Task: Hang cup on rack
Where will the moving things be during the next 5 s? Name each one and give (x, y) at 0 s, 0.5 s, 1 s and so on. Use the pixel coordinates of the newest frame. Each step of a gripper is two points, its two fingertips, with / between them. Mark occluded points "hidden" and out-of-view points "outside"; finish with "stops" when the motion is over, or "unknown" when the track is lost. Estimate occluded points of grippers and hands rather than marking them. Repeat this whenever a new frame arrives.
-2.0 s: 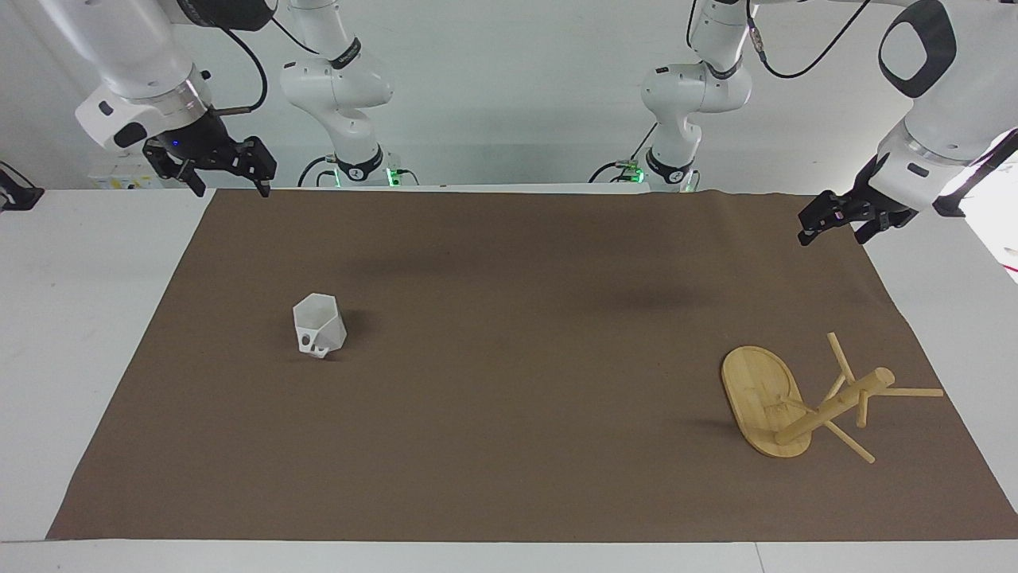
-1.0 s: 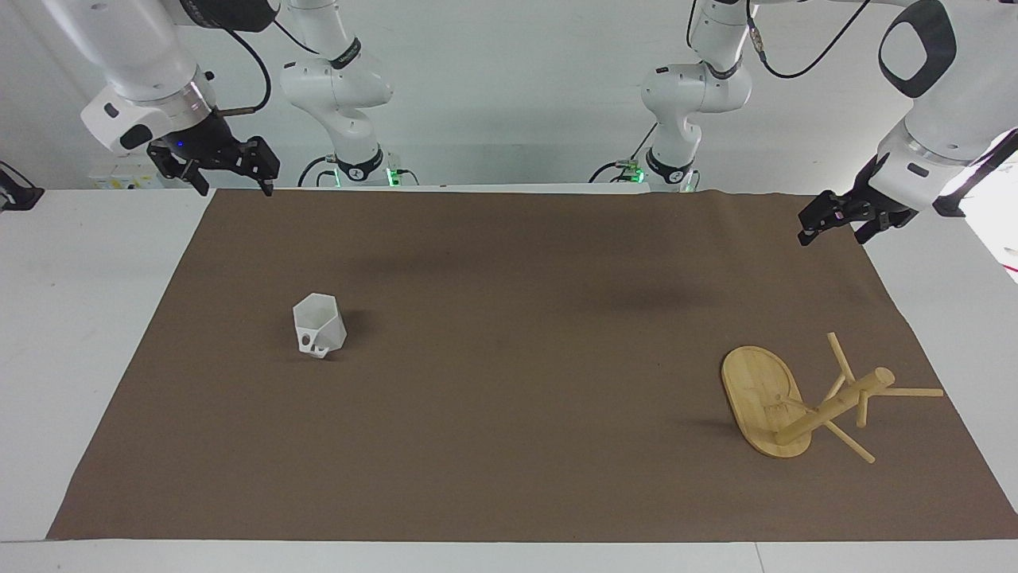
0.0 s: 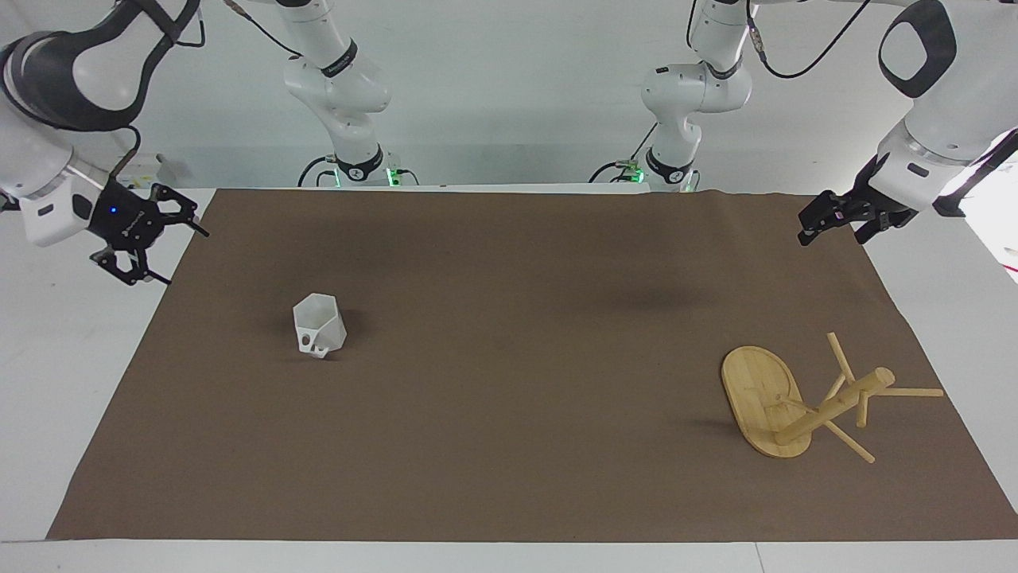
white faceted cup: (320, 325) (320, 325) (320, 325) (320, 325) (322, 326) (324, 326) (324, 326) (325, 325) (332, 324) (347, 322) (395, 323)
robot's right gripper: (169, 280)/(204, 236) (219, 335)/(236, 290) (257, 335)/(271, 293) (283, 343)/(296, 303) (301, 349)/(314, 308) (310, 352)/(323, 311) (320, 349)/(332, 310) (323, 346)/(335, 309) (336, 348)/(348, 311) (346, 344)/(354, 314) (413, 351)/(418, 317)

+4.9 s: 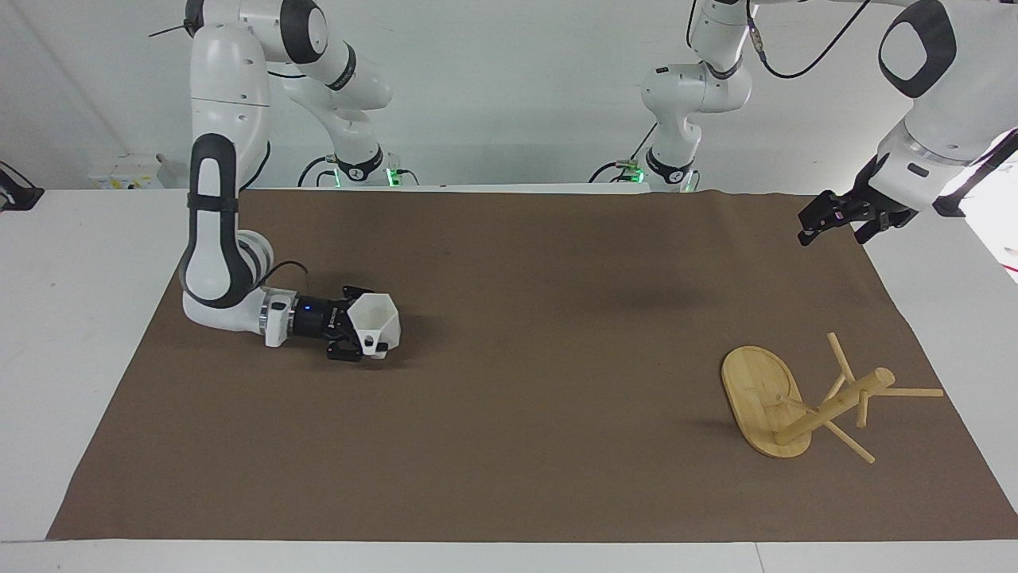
white faceted cup: (374, 323) (458, 322) (551, 304) (613, 276) (618, 273) (616, 274) (615, 276) (612, 277) (633, 294) (702, 345) (730, 377)
robot's left gripper: (806, 240)/(859, 238) (806, 240)/(859, 238) (803, 239)/(856, 237) (743, 263)/(796, 258) (695, 278)/(745, 271) (647, 274)/(694, 266) (629, 262)/(663, 257) (631, 270)/(633, 270) (648, 282)/(649, 282) (716, 328)/(717, 327) (736, 364)/(736, 363)
robot's right gripper: (391, 347)/(397, 314) (471, 348)/(474, 314) (559, 333)/(563, 298) (614, 304)/(620, 271) (620, 299)/(625, 267) (619, 300)/(624, 269) (618, 301)/(624, 270) (615, 304)/(622, 273) (606, 311)/(616, 271) (541, 316)/(560, 275) (473, 337)/(498, 298)

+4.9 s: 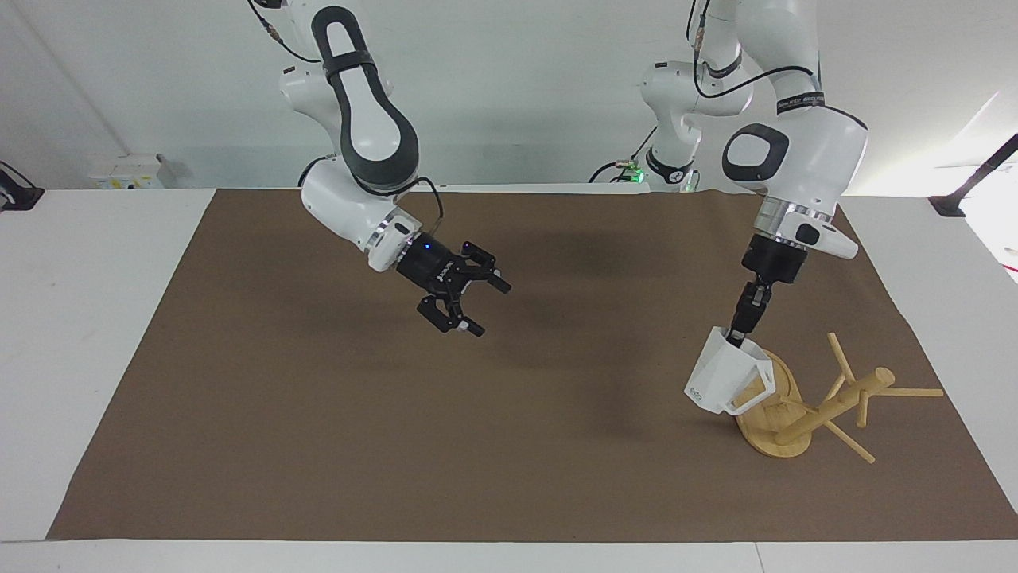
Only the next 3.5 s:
white faceted cup: (728, 374) (741, 396) (744, 395) (760, 393) (775, 410) (783, 417) stops
robot's left gripper: (734, 360)/(734, 360) (739, 373)/(739, 372) (741, 372)/(741, 371) (758, 369)/(758, 369) (788, 372)/(784, 361) (811, 345)/(815, 323) (834, 254)/(875, 236) (831, 225)/(887, 220)
robot's right gripper: (477, 336)/(501, 297) (451, 347)/(476, 304) (350, 341)/(375, 291) (287, 325)/(317, 277) (242, 290)/(292, 254) (211, 213)/(272, 198) (191, 194)/(250, 189) (187, 186)/(247, 185)

